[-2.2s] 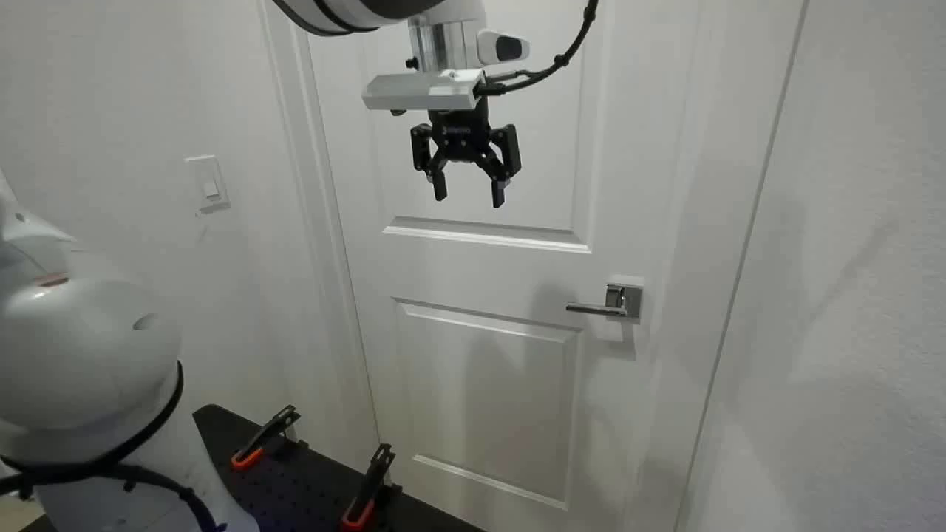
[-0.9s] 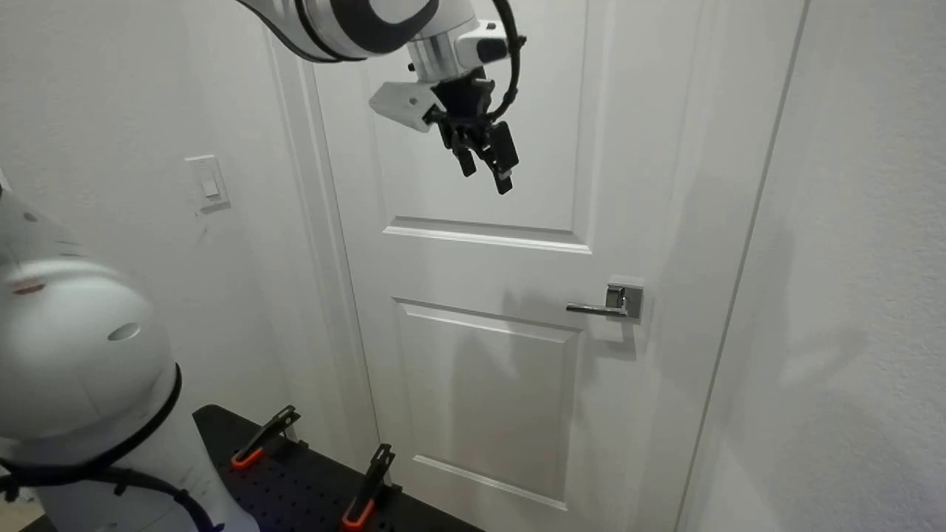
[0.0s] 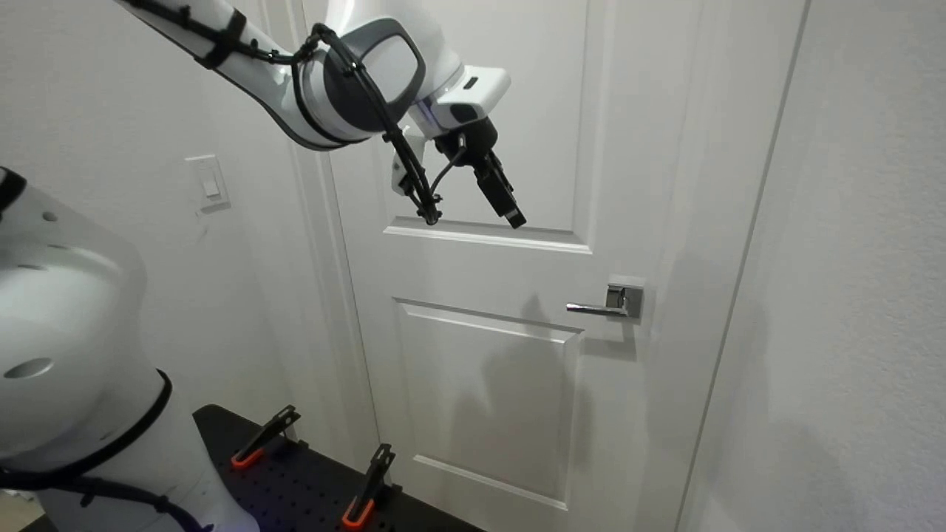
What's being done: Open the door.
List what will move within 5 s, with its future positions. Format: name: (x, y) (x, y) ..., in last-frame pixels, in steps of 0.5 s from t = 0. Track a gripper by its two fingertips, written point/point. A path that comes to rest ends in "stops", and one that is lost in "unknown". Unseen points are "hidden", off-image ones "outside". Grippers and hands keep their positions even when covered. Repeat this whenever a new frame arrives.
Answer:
gripper: (522, 221)/(509, 193) (529, 248)/(518, 218) (555, 264)/(542, 233) (577, 264)/(560, 233) (585, 262)/(568, 231) (596, 277)/(579, 244) (594, 292)/(580, 260) (591, 305)/(578, 274) (590, 324)/(578, 293) (590, 335)/(582, 312) (598, 324)/(597, 319)

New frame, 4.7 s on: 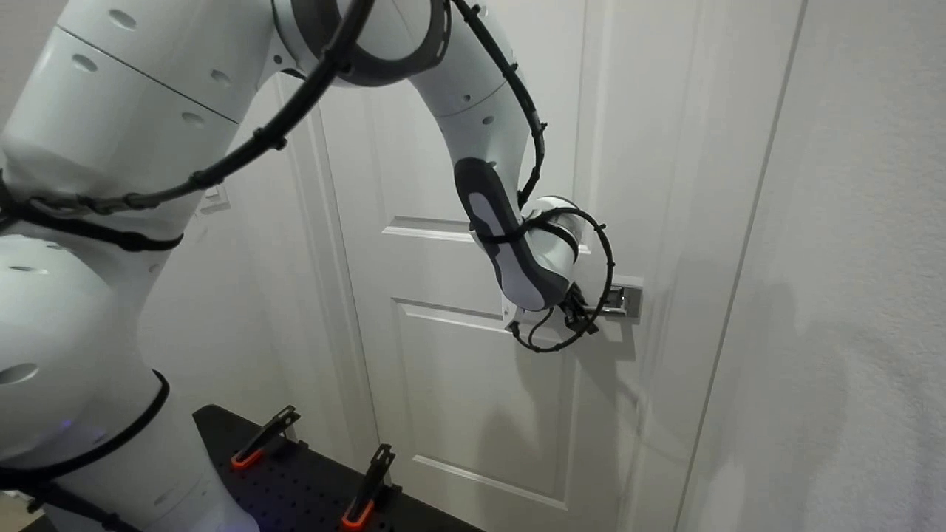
gripper: (592, 330)/(586, 312) (599, 325)/(598, 323) (599, 334)/(598, 332) (588, 356)/(587, 354) (590, 380)/(589, 378) (565, 382)/(560, 369) (558, 357)/(551, 328) (556, 341)/(551, 311) (566, 316)/(561, 286) (577, 318)/(573, 287) (587, 336)/(583, 303)

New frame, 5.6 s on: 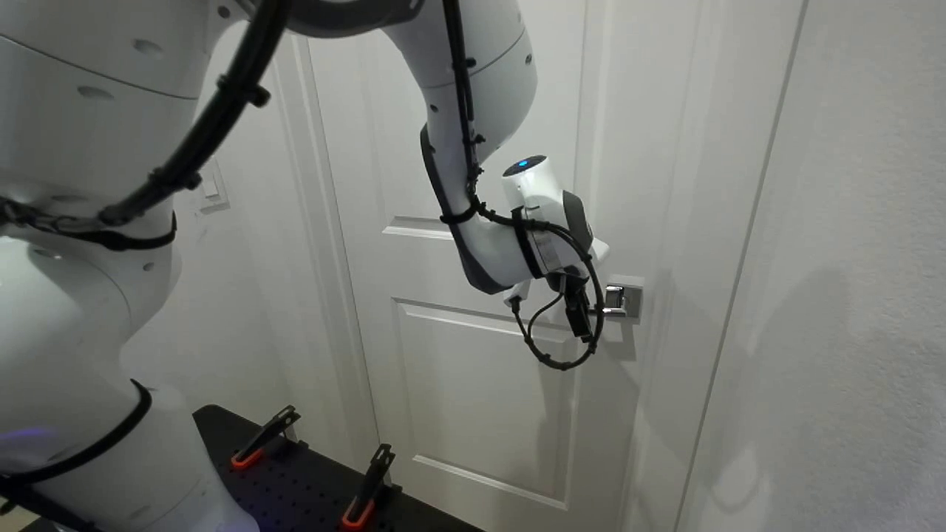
gripper: (589, 338)/(584, 306) (598, 330)/(594, 312) (602, 330)/(600, 322) (605, 333)/(602, 326) (609, 334)/(605, 327) (611, 332)/(607, 325) (613, 324)/(609, 318) (612, 322)/(608, 316) (613, 318)/(609, 312) (613, 311)/(609, 305) (612, 303)/(608, 297)

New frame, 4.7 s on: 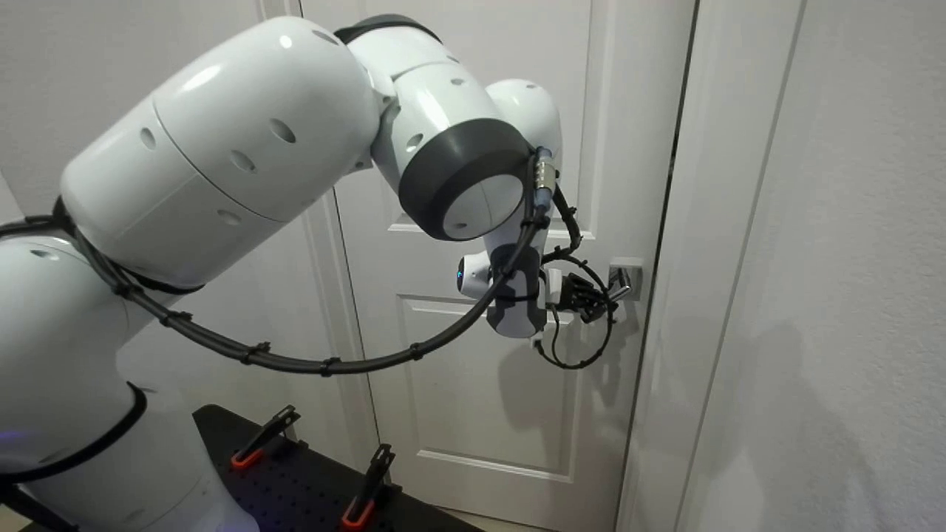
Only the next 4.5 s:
gripper: (613, 308)/(609, 302) (612, 302)/(608, 296) (610, 296)/(607, 290) (606, 289)/(601, 280) (594, 290)/(581, 268) (591, 277)/(577, 253) (589, 277)/(576, 249) (576, 265)/(565, 237) (550, 258)/(541, 231) (539, 258)/(531, 233)

